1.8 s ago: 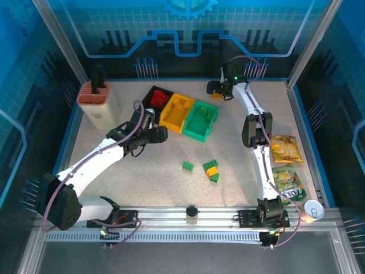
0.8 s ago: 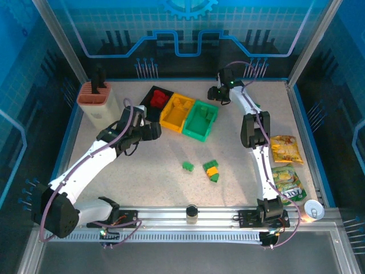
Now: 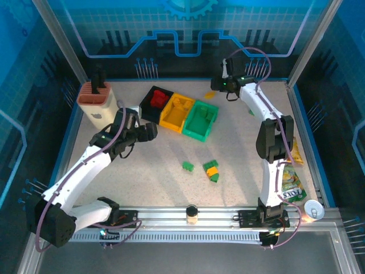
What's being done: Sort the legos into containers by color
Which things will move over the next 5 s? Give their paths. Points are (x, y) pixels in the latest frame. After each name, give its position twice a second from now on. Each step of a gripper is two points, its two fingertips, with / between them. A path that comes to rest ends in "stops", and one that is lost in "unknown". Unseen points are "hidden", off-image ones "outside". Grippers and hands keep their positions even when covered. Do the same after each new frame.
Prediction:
yellow bin: (177, 112) (177, 112) (177, 112) (176, 113) (176, 113) (176, 114) (176, 114) (177, 113) (178, 111) (179, 110) (183, 108)
green bin: (200, 120) (200, 120) (200, 120) (200, 122) (200, 122) (199, 123) (199, 123) (200, 121) (202, 118) (204, 114) (208, 111)
small yellow lego: (210, 95) (216, 103) (217, 104) (218, 105) hidden hidden hidden hidden hidden (177, 100) (180, 99)
robot's left gripper: (136, 130)/(153, 129) (133, 132)/(149, 130) (132, 134)/(148, 132) (135, 135)/(151, 133) (134, 135)/(151, 133) (132, 133)/(148, 131) (129, 137)/(146, 135) (127, 140)/(143, 138) (127, 140)/(144, 138) (128, 141)/(144, 139) (139, 144)/(155, 143)
robot's right gripper: (213, 85)/(223, 86) (183, 93)/(194, 91) (212, 88)/(227, 89) (209, 102)/(223, 101) (212, 108)/(220, 106) (213, 98)/(217, 97) (176, 97)/(181, 95) (172, 114)/(183, 109) (177, 134)/(183, 130) (194, 137)/(201, 135) (218, 111)/(233, 111)

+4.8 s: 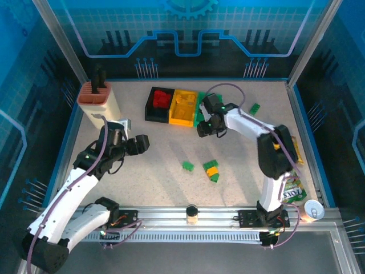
long green lego: (254, 108) (254, 109) (253, 109) (248, 109) (226, 109) (209, 108) hidden (209, 118) stops
robot's left gripper: (130, 142)/(146, 140) (147, 151)/(163, 151) (153, 163)/(169, 164) (157, 164)/(173, 165) (163, 166)/(179, 167) (170, 165)/(185, 168) (179, 161)/(194, 165) (182, 164)/(193, 167) (190, 145)/(201, 148) (177, 165)/(193, 168) (181, 169)/(194, 170)
robot's right gripper: (202, 133)/(211, 130) (243, 104)/(258, 109) (246, 101)/(259, 105) (249, 109)/(254, 111) (227, 100)/(232, 100) (209, 105)/(214, 105) (206, 115)/(222, 114) (220, 147)/(236, 148) (221, 151)/(237, 153) (223, 161)/(240, 162) (222, 161)/(239, 162)

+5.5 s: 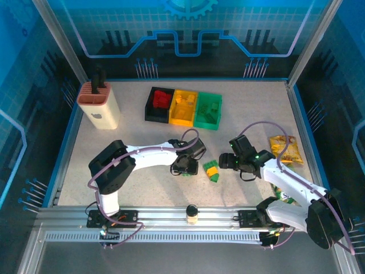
green lego: (186, 172) (190, 159) hidden (202, 115) stops
small green lego: (214, 178) (214, 178) (214, 178) (215, 179) (216, 182) hidden hidden hidden hidden hidden (209, 102)
yellow lego: (212, 171) (212, 171) (212, 171) (212, 171) hidden hidden (214, 171) (215, 171) (216, 170) (218, 169) (220, 168)
robot's left gripper: (183, 170)/(192, 171) (195, 130)/(204, 130) (202, 108)/(213, 109) (194, 105)/(212, 108) (157, 144)/(175, 146) (148, 147)/(166, 148) (156, 161)/(173, 164) (158, 170)/(175, 175) (191, 157)/(204, 164) (194, 165)/(204, 175) (204, 163)/(209, 169)
robot's right gripper: (223, 162)/(240, 163) (224, 161)/(240, 163) (222, 162)/(238, 163) (216, 170)/(232, 169) (212, 178)/(222, 177) (213, 180)/(220, 179) (210, 117)/(217, 117) (199, 102)/(215, 100) (215, 111)/(235, 109) (225, 146)/(244, 146) (226, 145)/(245, 146)

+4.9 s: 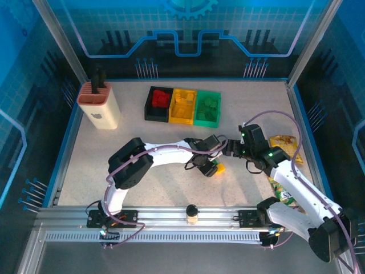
long green lego: (212, 164) hidden hidden hidden (209, 111) (209, 111) hidden hidden (212, 110) stops
yellow lego: (220, 168) (220, 168) (220, 168) (220, 168) hidden (216, 171) hidden hidden (187, 110) stops
robot's left gripper: (203, 163)/(211, 171) (200, 150)/(204, 153) (206, 96)/(210, 97) (199, 104)/(214, 110) (177, 104)/(195, 110) (145, 142)/(162, 145) (133, 147)/(150, 148) (129, 141)/(149, 142) (116, 140)/(140, 141) (110, 152)/(132, 151) (107, 151)/(130, 149)
robot's right gripper: (226, 145)/(245, 146) (228, 147)/(247, 148) (228, 152)/(247, 153) (226, 161)/(245, 162) (212, 171)/(231, 167) (205, 158)/(210, 157) (173, 106)/(178, 104) (174, 103)/(192, 95) (225, 132)/(246, 125) (243, 147)/(265, 146) (249, 150)/(272, 151)

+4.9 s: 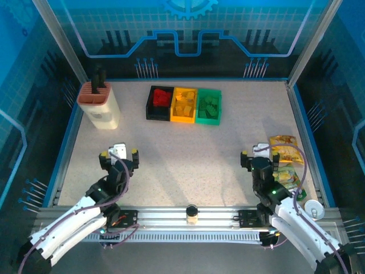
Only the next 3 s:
robot's left gripper: (108, 152)/(131, 150) (104, 150)/(124, 145) (113, 137)/(134, 135) (114, 127)/(133, 125) (116, 127)/(135, 125) stops
robot's right gripper: (248, 151)/(270, 152) (263, 147)/(282, 155) (239, 132)/(259, 131) (235, 125)/(254, 122) stops

